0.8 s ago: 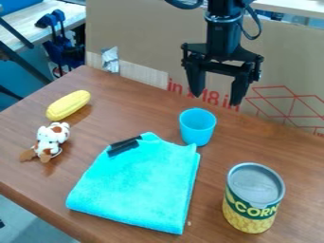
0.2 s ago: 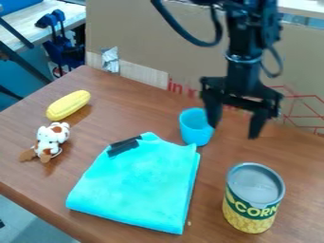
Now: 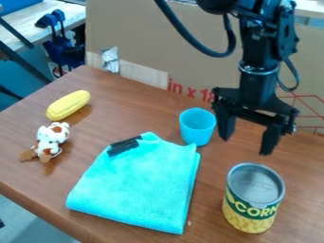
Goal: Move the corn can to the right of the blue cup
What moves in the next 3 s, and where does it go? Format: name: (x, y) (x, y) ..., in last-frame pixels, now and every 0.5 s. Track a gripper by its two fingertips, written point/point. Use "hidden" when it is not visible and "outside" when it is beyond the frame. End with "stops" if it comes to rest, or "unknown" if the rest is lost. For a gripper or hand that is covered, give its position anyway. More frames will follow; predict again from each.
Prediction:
yellow and green corn can: (253, 198) (253, 198) (253, 198) (253, 197) (260, 191) (277, 179) (286, 171)
black robot gripper: (225, 141)/(264, 155) (212, 151)/(251, 167) (201, 166)/(236, 186) (210, 172)/(244, 191) (225, 169)/(259, 185) (249, 152)/(282, 168) (260, 144)/(293, 159)

